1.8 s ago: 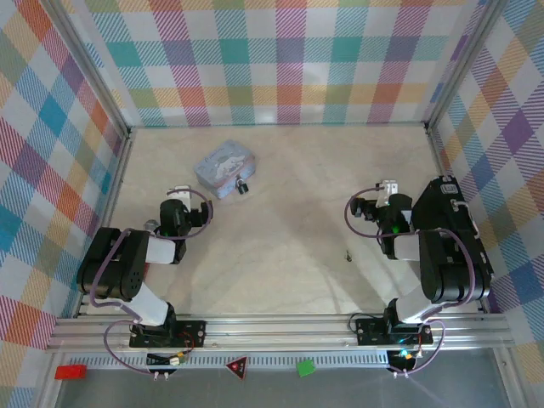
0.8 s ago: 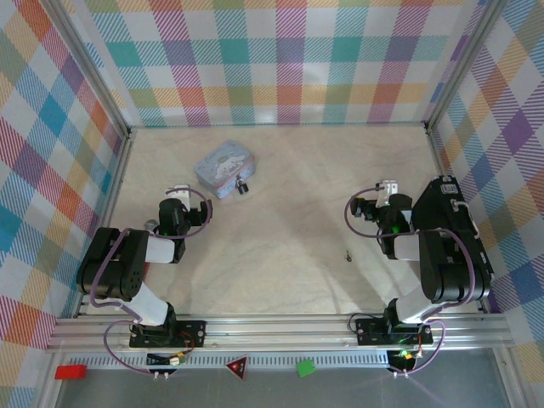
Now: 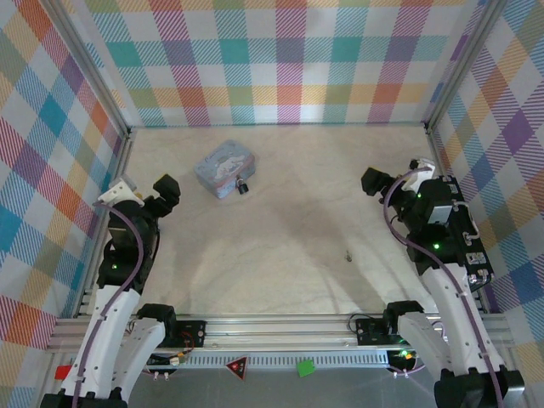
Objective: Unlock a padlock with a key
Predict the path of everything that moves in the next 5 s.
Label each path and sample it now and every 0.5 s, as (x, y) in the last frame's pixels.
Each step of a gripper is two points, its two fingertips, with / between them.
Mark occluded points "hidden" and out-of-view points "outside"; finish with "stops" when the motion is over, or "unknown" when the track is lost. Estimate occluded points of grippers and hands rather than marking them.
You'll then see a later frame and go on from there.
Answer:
robot's left gripper: (138, 193)/(166, 177) (186, 231)/(214, 223) (201, 231)/(228, 229) (200, 231)/(228, 229) (200, 231)/(228, 230) (201, 231)/(228, 230) (200, 231)/(228, 230) (200, 230)/(228, 229) (199, 229)/(227, 228) (202, 231)/(229, 230) (241, 213)/(265, 221)
robot's right gripper: (372, 169)/(401, 176) (342, 224)/(369, 232) (340, 251)/(357, 255) (344, 258)/(353, 259) (345, 256)/(348, 257) (346, 253)/(347, 254) (347, 242)/(356, 242) (347, 242)/(353, 241) (350, 246)/(350, 246) (331, 224)/(331, 224) (312, 209)/(312, 209)

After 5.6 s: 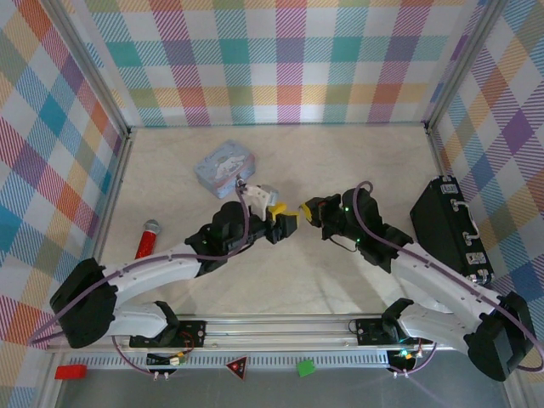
small metal key: (300, 208) (298, 210) (297, 212) (295, 214) (288, 243) (294, 252) (294, 251) (295, 251) (294, 251) (293, 252) (295, 248)
robot's left gripper: (286, 205)/(298, 213) (298, 209)/(303, 213) (303, 214)/(303, 214) (294, 218)/(294, 218) (285, 244)/(285, 244) (287, 255)/(287, 255) (286, 258)/(286, 258) (285, 258)/(285, 258) (287, 259)/(287, 259) (288, 261)/(288, 261) (287, 251)/(288, 255)
robot's right gripper: (306, 203)/(306, 203) (308, 204)/(308, 204) (309, 205)/(309, 205) (313, 198)/(318, 208) (300, 239)/(310, 227) (292, 257)/(295, 248) (291, 256)/(293, 251) (291, 257)/(292, 250) (294, 255)/(296, 247) (290, 256)/(291, 252) (294, 247)/(294, 247)

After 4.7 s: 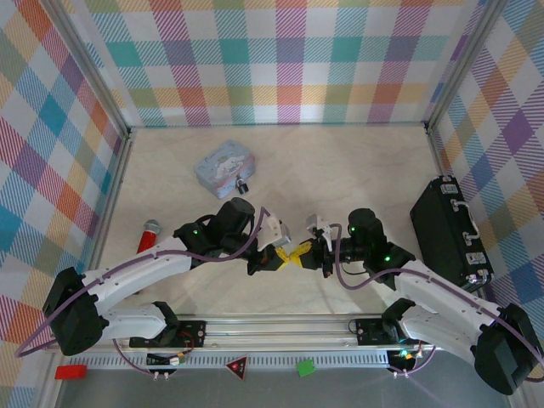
small metal key: (293, 252) (296, 245) (296, 226) (294, 224) (292, 223) (289, 224) (285, 226) (288, 230) (288, 232) (291, 230) (301, 227)
robot's left gripper: (288, 260)/(288, 260) (273, 233)/(278, 246) (280, 221)/(283, 231) (286, 217)/(288, 225) (287, 221)/(287, 223) (285, 215)/(285, 215) (280, 219)/(280, 219) (283, 229)/(283, 229) (284, 231)/(284, 231) (283, 228)/(285, 231) (250, 200)/(263, 208)
robot's right gripper: (291, 254)/(291, 254) (302, 239)/(302, 239) (305, 221)/(305, 221) (303, 217)/(303, 217) (299, 217)/(299, 217) (297, 221)/(302, 214) (303, 225)/(310, 215) (292, 229)/(294, 223) (290, 232)/(291, 227) (292, 228)/(292, 228) (309, 222)/(309, 222)

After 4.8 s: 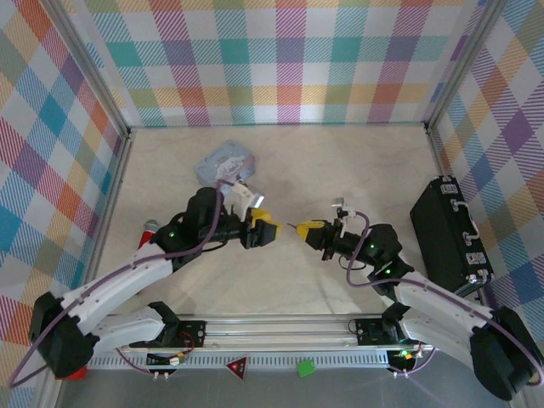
small metal key: (294, 226) (313, 228) (324, 237) (325, 244) (322, 246) (319, 247) (316, 248) (312, 249) (310, 247) (308, 244) (308, 241)
light blue tin box: (225, 169) (225, 169) (225, 169) (224, 167) (223, 166) (223, 166) (226, 173) (233, 192) (235, 198) stops
small black padlock: (241, 186) (241, 186) hidden hidden hidden hidden hidden hidden hidden (244, 224) (244, 224)
robot's left gripper: (270, 213)/(280, 224) (229, 196)/(245, 197) (231, 189)/(246, 185) (232, 184)/(246, 179) (230, 186)/(245, 181) (234, 183)/(244, 180) (234, 188)/(241, 186) (236, 214)/(243, 214) (251, 241)/(257, 241) (229, 239)/(243, 237) (232, 231)/(242, 228)
robot's right gripper: (300, 223)/(300, 223) (321, 226)/(321, 226) (331, 236)/(331, 236) (332, 244)/(332, 244) (330, 245)/(330, 245) (325, 247)/(325, 247) (320, 247)/(320, 247) (316, 248)/(316, 248) (315, 244)/(315, 244) (314, 242)/(314, 242) (314, 239)/(314, 239)

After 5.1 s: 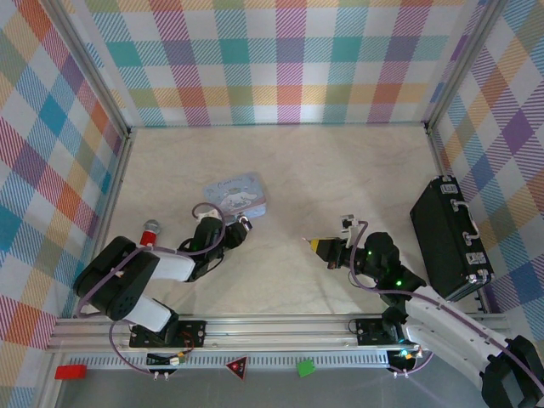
small metal key: (309, 241) (309, 241) (306, 241) (303, 243) (290, 247) (280, 246) (277, 242) (276, 239) stops
light blue tin box: (235, 198) (235, 198) (235, 199) (239, 205) (245, 207) (251, 205) (254, 203) stops
small black padlock: (244, 224) (244, 224) hidden hidden hidden (264, 229) stops
robot's left gripper: (233, 229)/(243, 226) (241, 222)/(248, 219) (245, 221)/(248, 220) (248, 228)/(250, 227) (258, 231)/(259, 229) (266, 228)/(267, 226) (267, 224)/(268, 223) stops
robot's right gripper: (314, 239)/(314, 239) (314, 239)/(314, 239) (312, 240)/(312, 240) (309, 244)/(309, 244) (295, 246)/(295, 246) (285, 243)/(285, 243) (281, 240)/(281, 240) (281, 238)/(281, 238) (282, 236)/(282, 236) stops

